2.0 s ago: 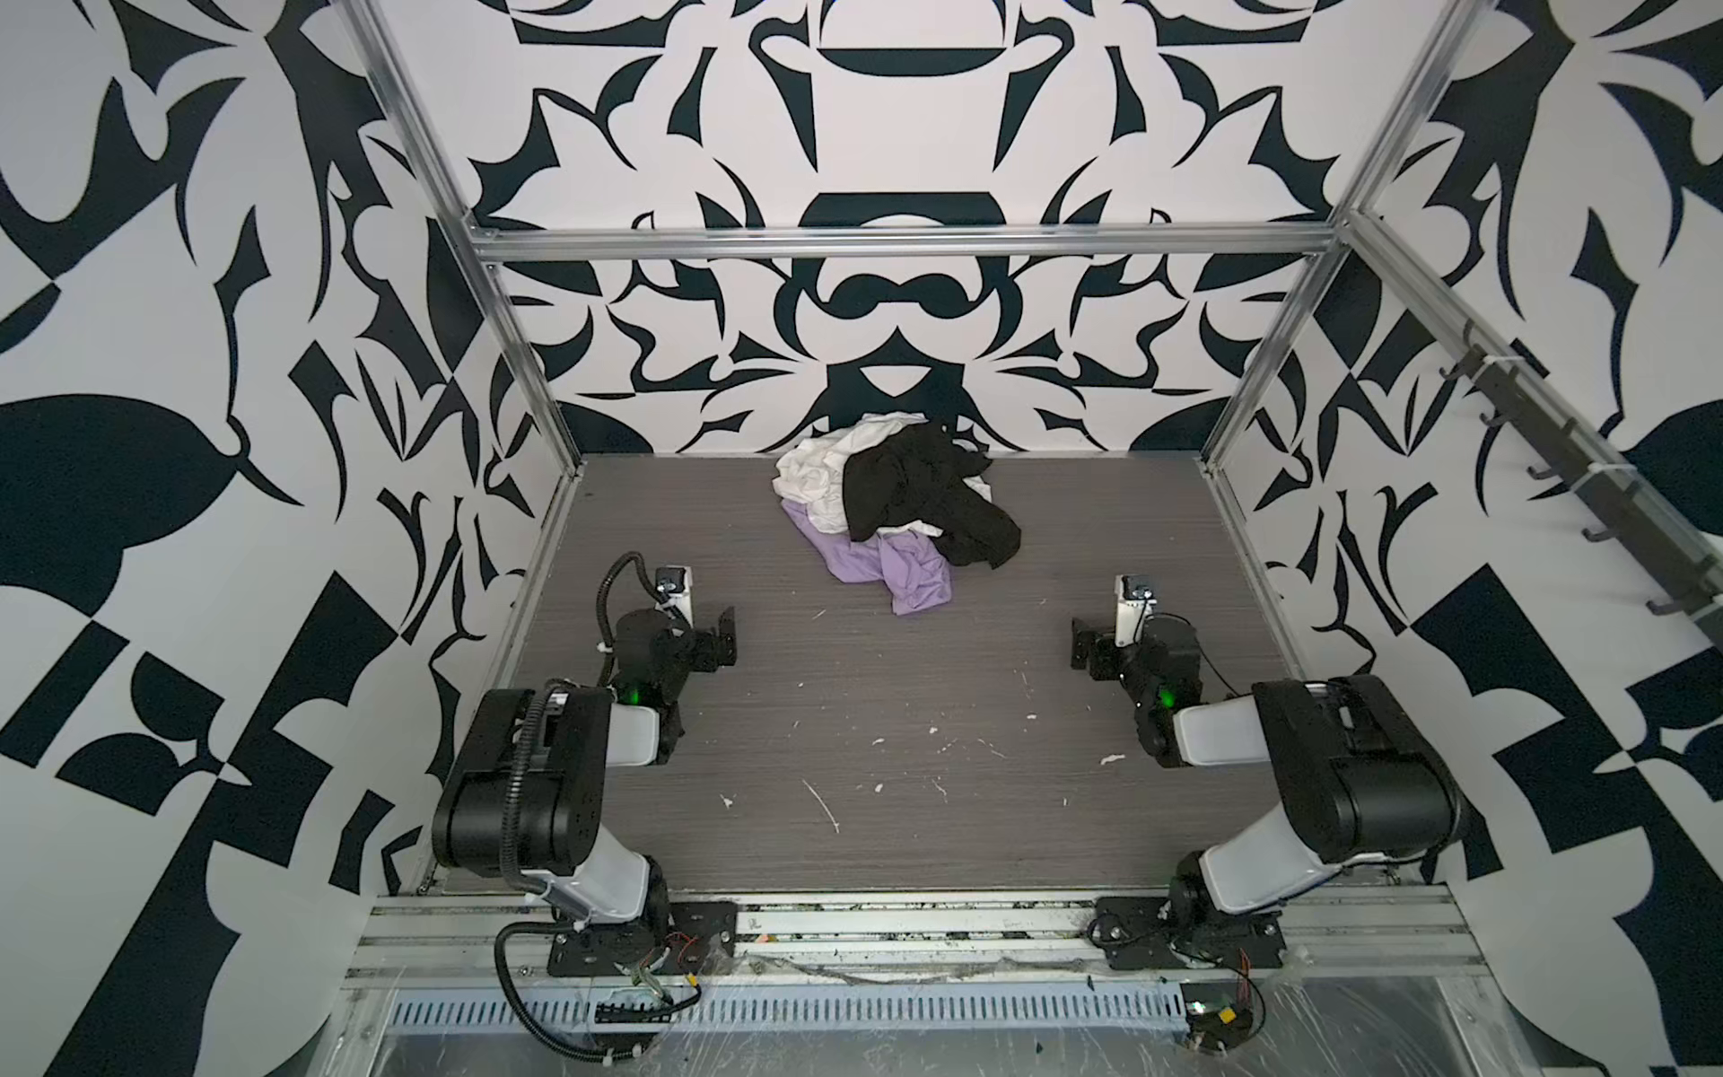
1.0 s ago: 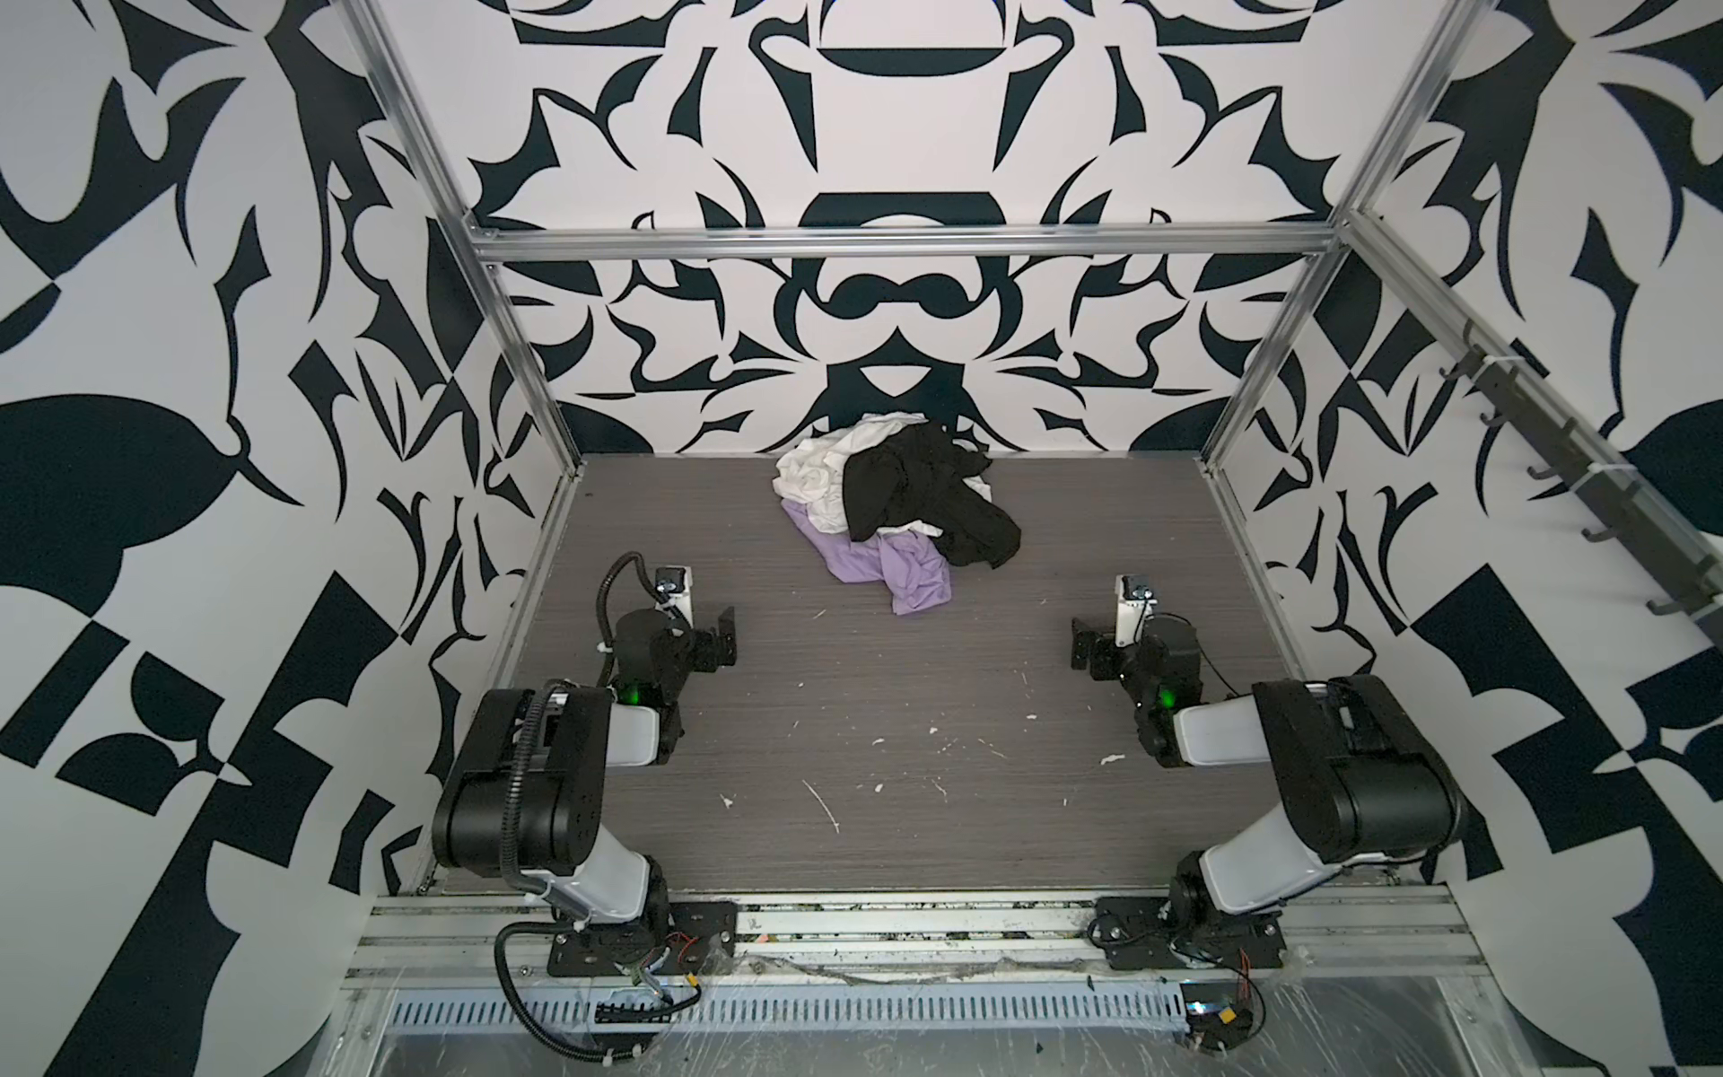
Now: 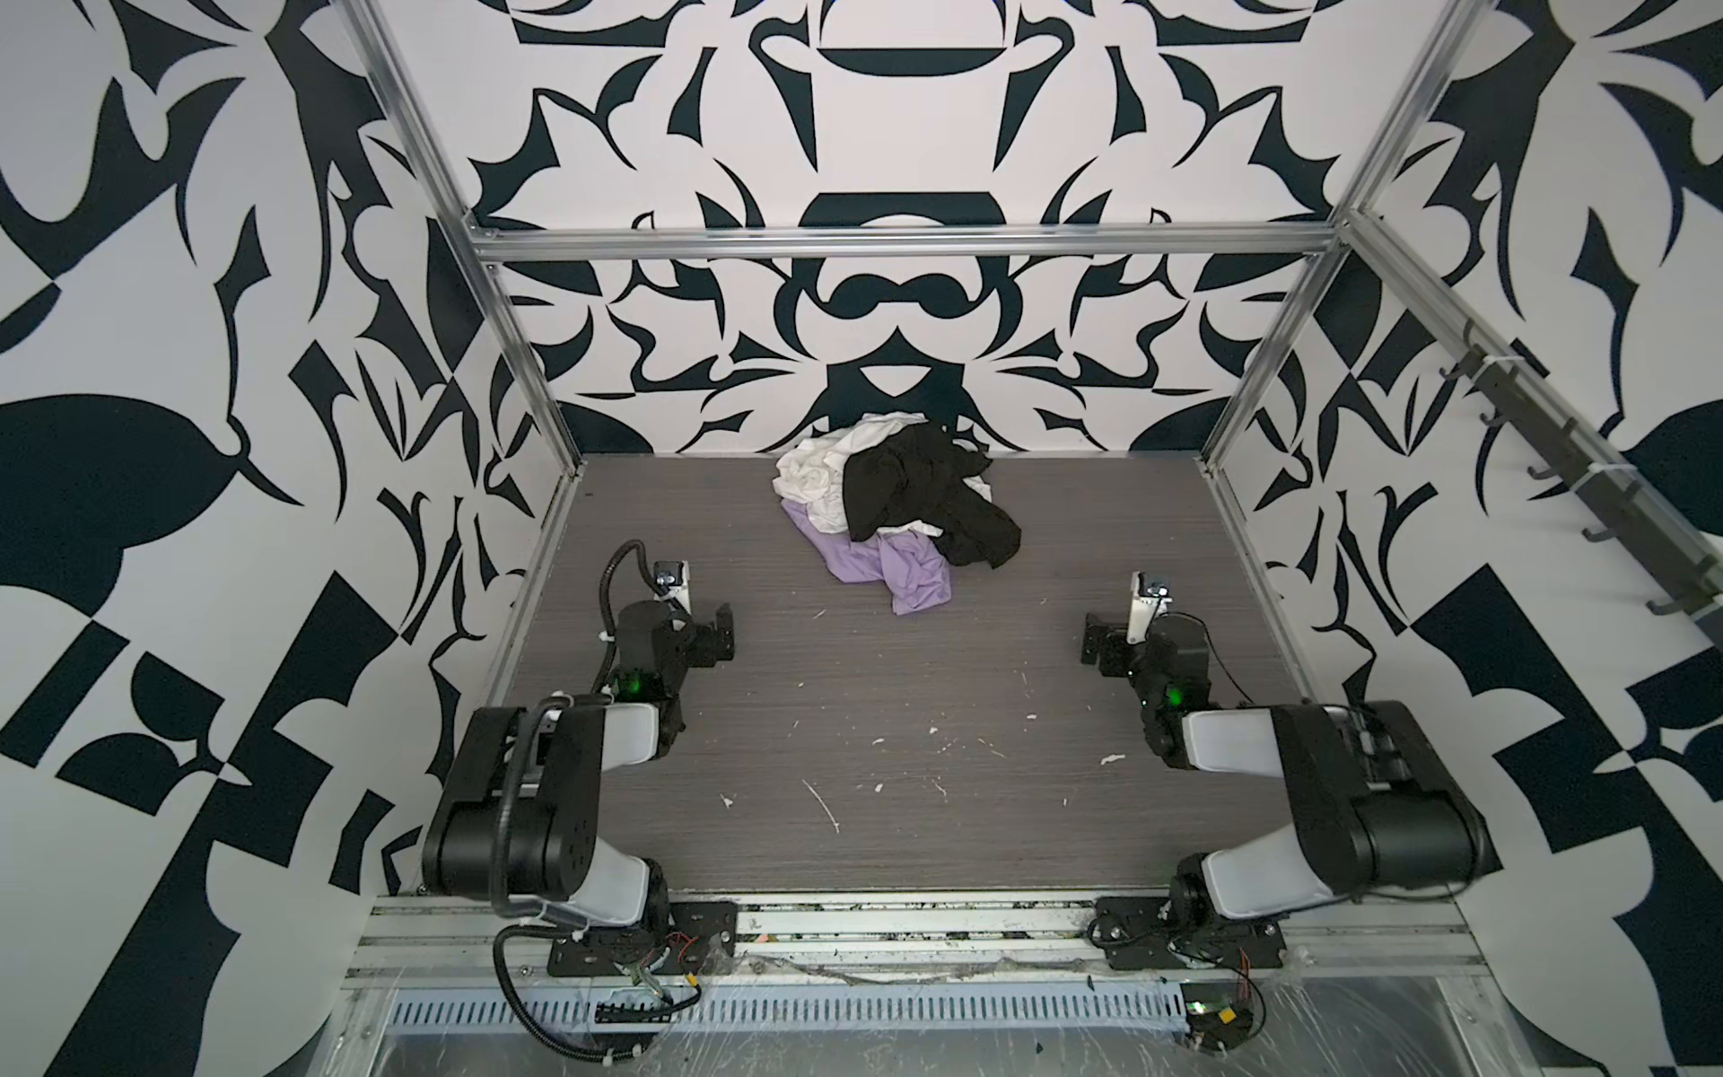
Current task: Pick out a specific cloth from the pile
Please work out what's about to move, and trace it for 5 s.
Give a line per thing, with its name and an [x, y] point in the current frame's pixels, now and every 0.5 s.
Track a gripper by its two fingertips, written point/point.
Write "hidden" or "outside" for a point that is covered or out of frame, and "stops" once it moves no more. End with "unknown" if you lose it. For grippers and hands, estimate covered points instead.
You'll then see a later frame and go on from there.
robot's left gripper: [659, 605]/[725, 606] [664, 574]/[730, 560] [740, 593]/[792, 568] [782, 599]/[822, 575] [800, 603]/[843, 576] [809, 610]/[849, 581] [813, 612]/[853, 583] [813, 612]/[853, 583] [814, 611]/[854, 581] [821, 610]/[860, 580] [830, 603]/[868, 577]
robot's right gripper: [1092, 617]/[1158, 621] [1117, 568]/[1179, 586] [1055, 576]/[1092, 604] [982, 568]/[1008, 591] [947, 576]/[968, 594] [935, 577]/[950, 588] [933, 574]/[939, 579] [928, 568]/[929, 569] [927, 544]/[928, 544] [923, 532]/[924, 532] [921, 503]/[922, 504]

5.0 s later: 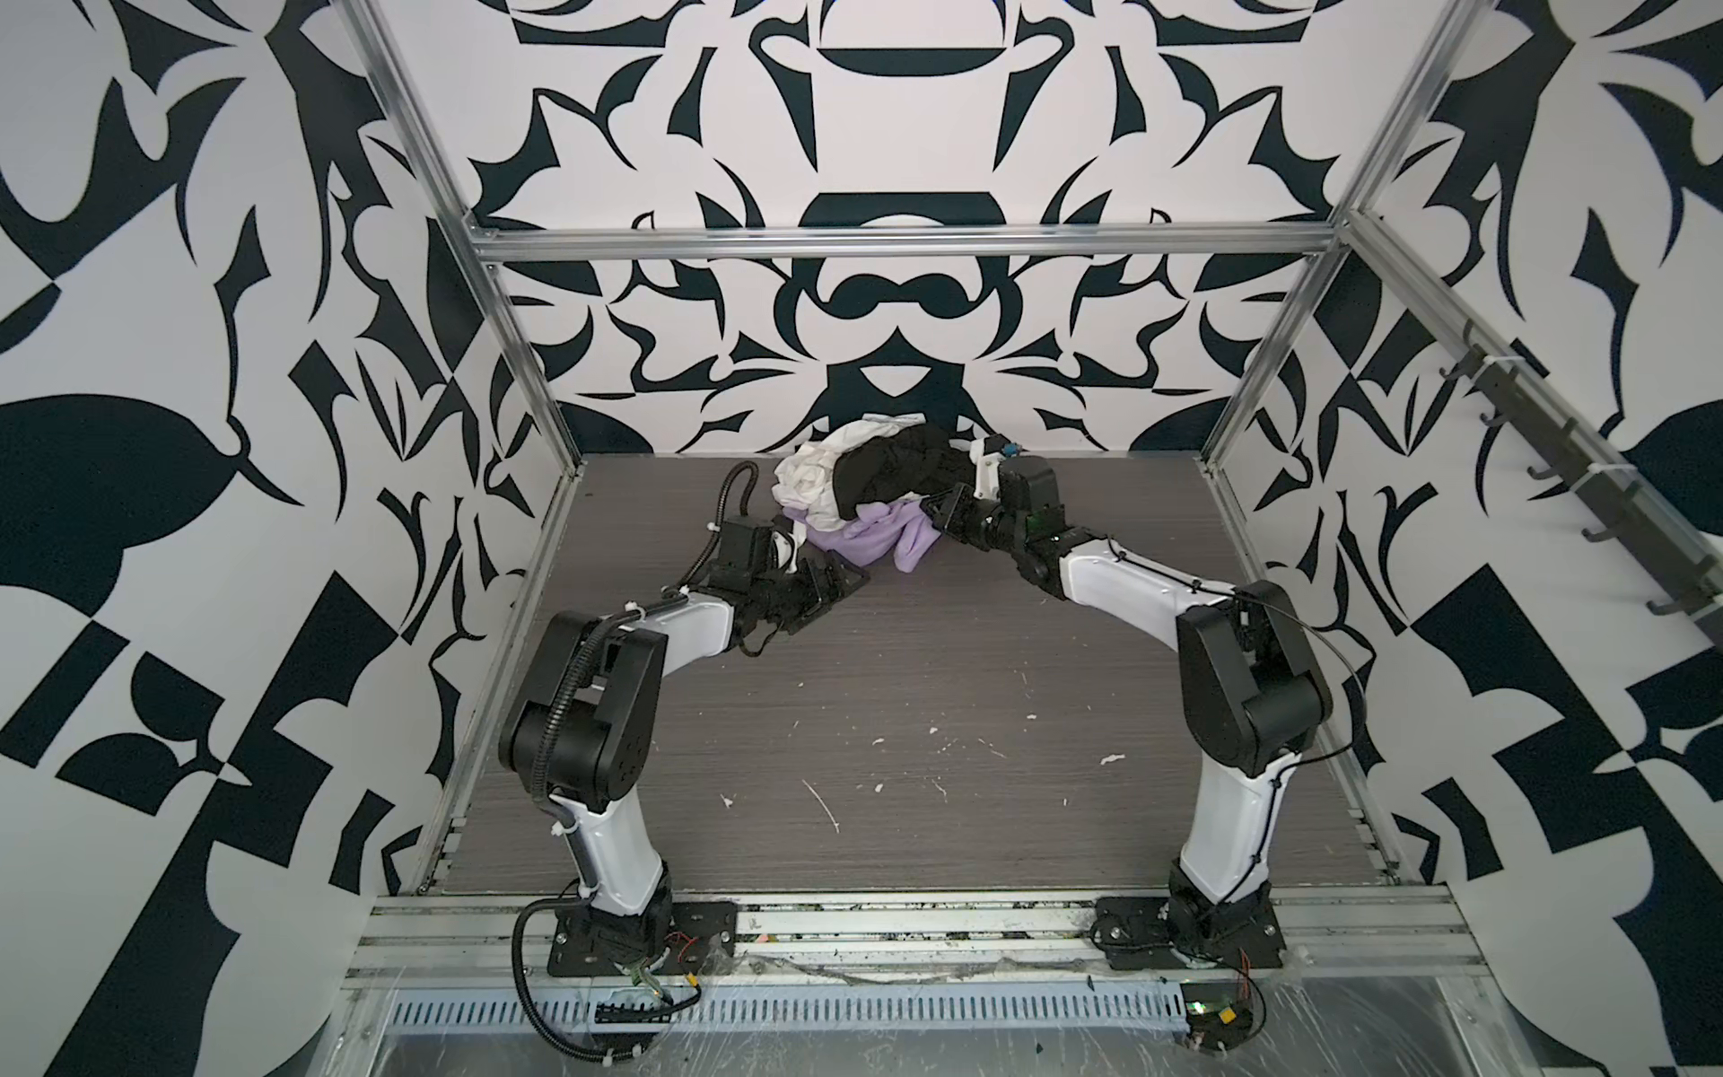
robot's left gripper: [830, 603]/[868, 577] [819, 585]/[861, 571] [816, 578]/[864, 576] [830, 551]/[878, 573] [843, 531]/[887, 562] [858, 529]/[873, 540] [863, 532]/[865, 534] [862, 516]/[865, 517] stops

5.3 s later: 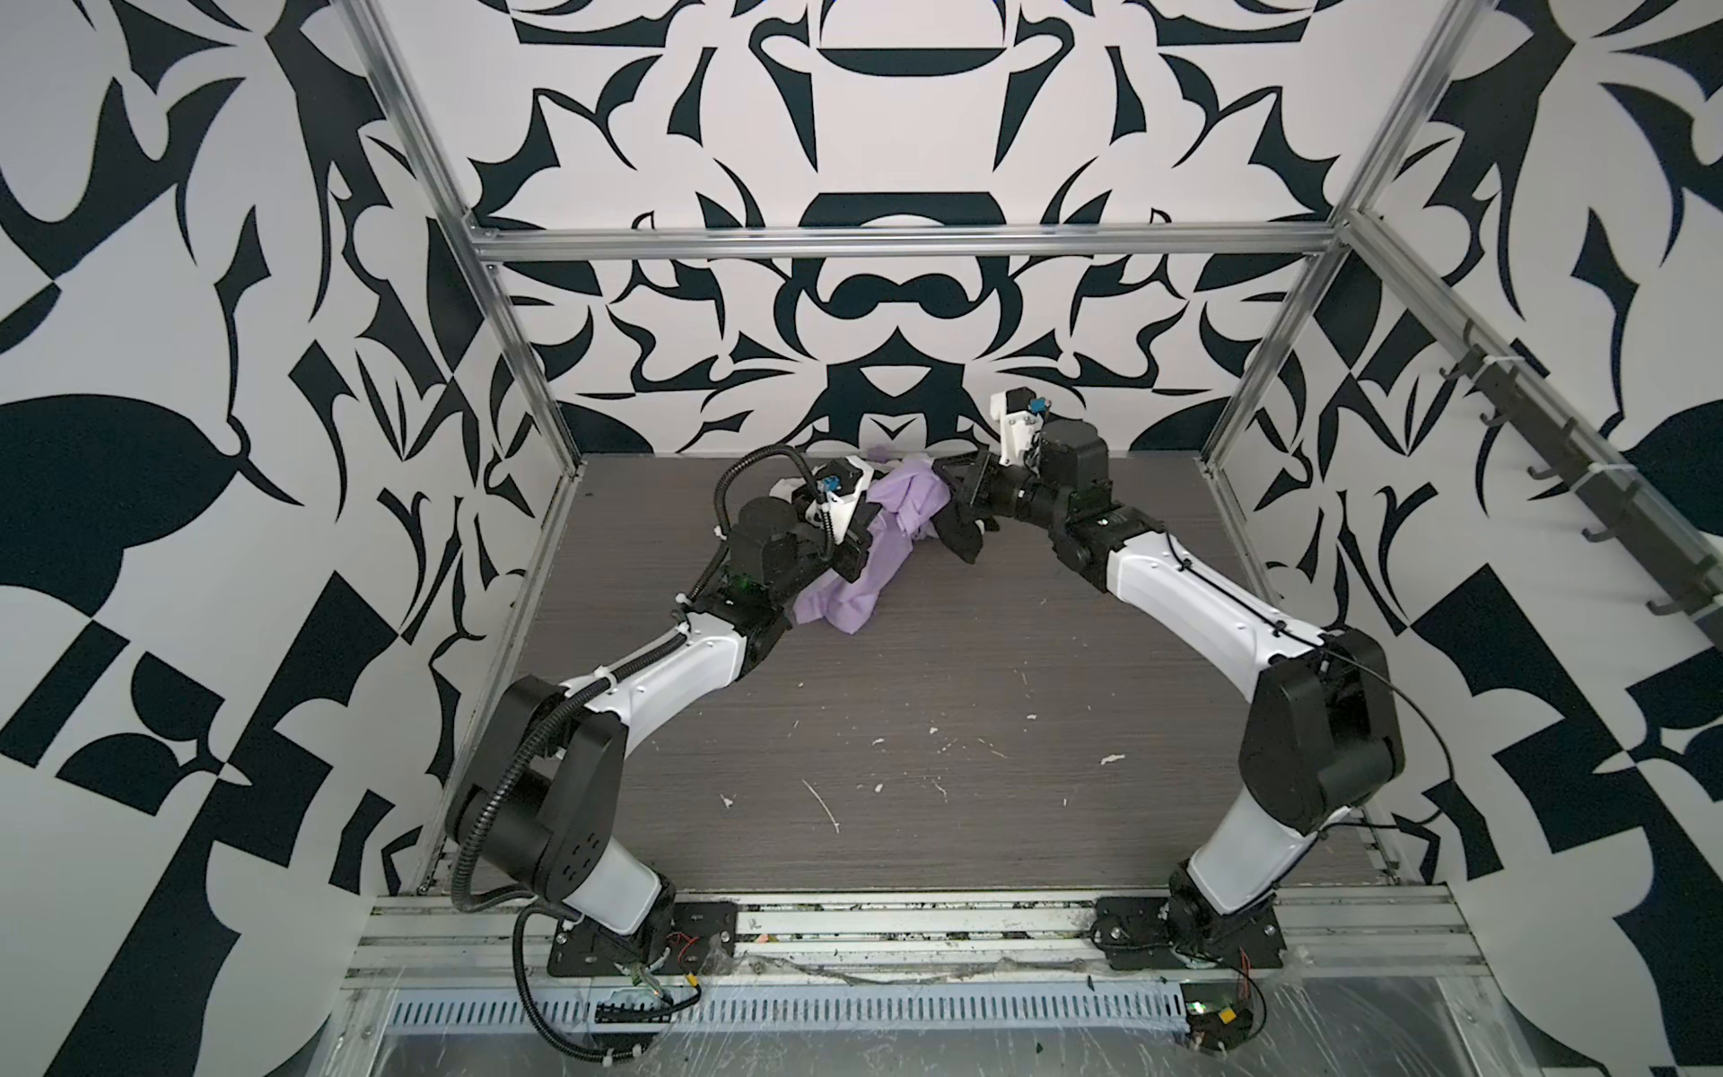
purple cloth: [870, 547] [876, 540] [883, 533] [872, 552] [872, 550] [876, 546] [886, 542] [900, 539] [930, 538] [963, 542] [996, 532]
white cloth: [845, 503] [847, 507] [848, 512] [848, 514] [848, 516] [848, 519] [848, 522] [848, 526] [850, 535] [852, 545] [853, 559]
robot's left gripper: [879, 498]/[882, 501] [886, 485]/[889, 488] [892, 468]/[895, 470] [902, 457]/[905, 460] [906, 436]/[909, 438] [917, 424]/[920, 427] [933, 411]/[936, 414] [943, 401]/[947, 404] [975, 372]/[979, 375] [1011, 349]/[1014, 352] [1036, 303]/[1040, 306]
robot's right gripper: [938, 463]/[939, 463] [949, 447]/[950, 447] [955, 431]/[957, 431] [951, 433]/[952, 433] [949, 421]/[951, 420] [951, 407]/[952, 406] [958, 393]/[959, 392] [963, 381]/[965, 380] [987, 358]/[988, 356] [1026, 342]/[1028, 341] [1053, 310]/[1055, 308]

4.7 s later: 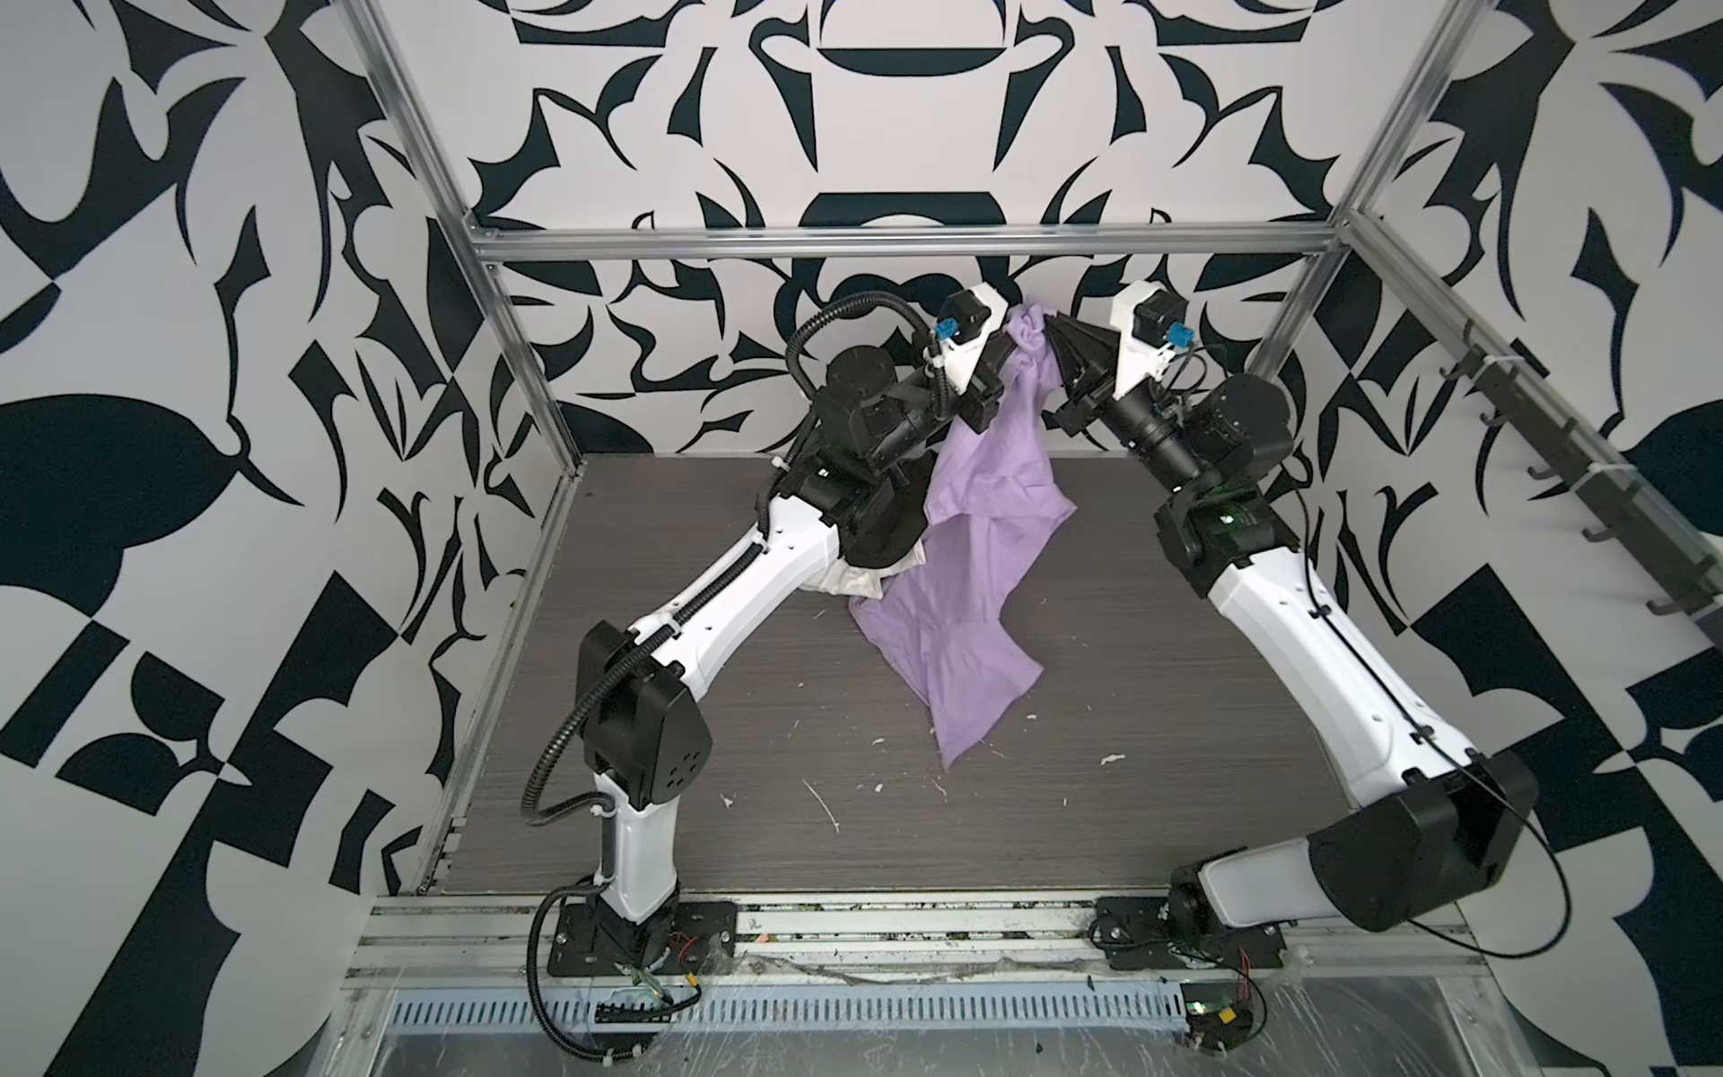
purple cloth: [977, 547] [1012, 520] [1053, 501] [1085, 541] [1063, 568] [1028, 616] [939, 685] [900, 705] [907, 736] [915, 765] [917, 763]
black cloth: [883, 517] [891, 552] stops
robot's left gripper: [1024, 321]/[1028, 325] [1049, 300]/[1053, 303] [1101, 296]/[1105, 300] [1137, 324]/[1142, 329] [1128, 358]/[1133, 363] [1074, 416]/[1078, 422] [932, 501]/[936, 506] [848, 531]/[852, 535] [841, 569]/[845, 572] [890, 670]/[893, 673] [891, 756]/[898, 762]
robot's right gripper: [1042, 319]/[1044, 318] [1063, 304]/[1065, 303] [1107, 299]/[1109, 297] [1144, 324]/[1146, 322] [1108, 382]/[1110, 379] [1040, 465]/[1041, 463] [892, 577]/[892, 574] [817, 609]/[817, 607] [816, 641]/[816, 639] [907, 722]/[908, 720] [988, 759]/[989, 758]

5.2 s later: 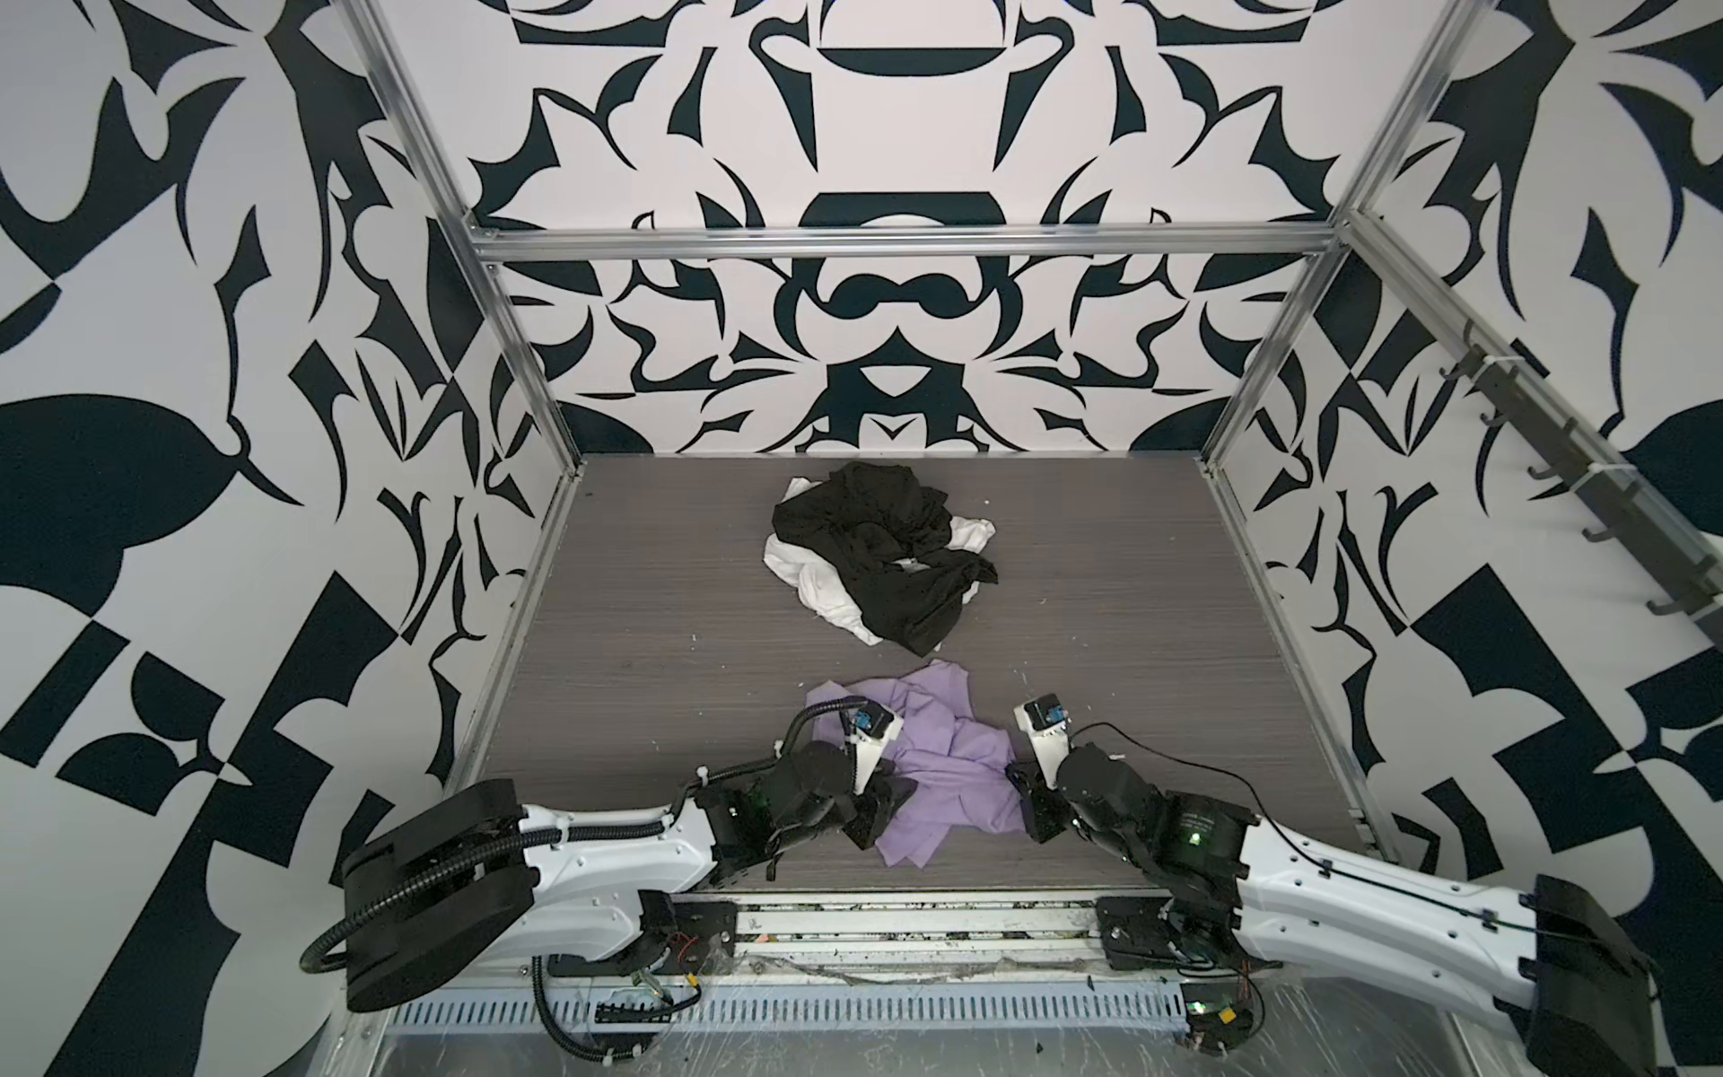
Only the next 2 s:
robot's left gripper: [891, 765]/[915, 785] [834, 710]/[894, 758] [625, 645]/[696, 638] [669, 612]/[732, 617] [668, 612]/[732, 616]
robot's right gripper: [1007, 770]/[1013, 768] [1015, 714]/[1066, 694] [1092, 660]/[1139, 649] [1084, 621]/[1155, 613] [1086, 616]/[1153, 617]

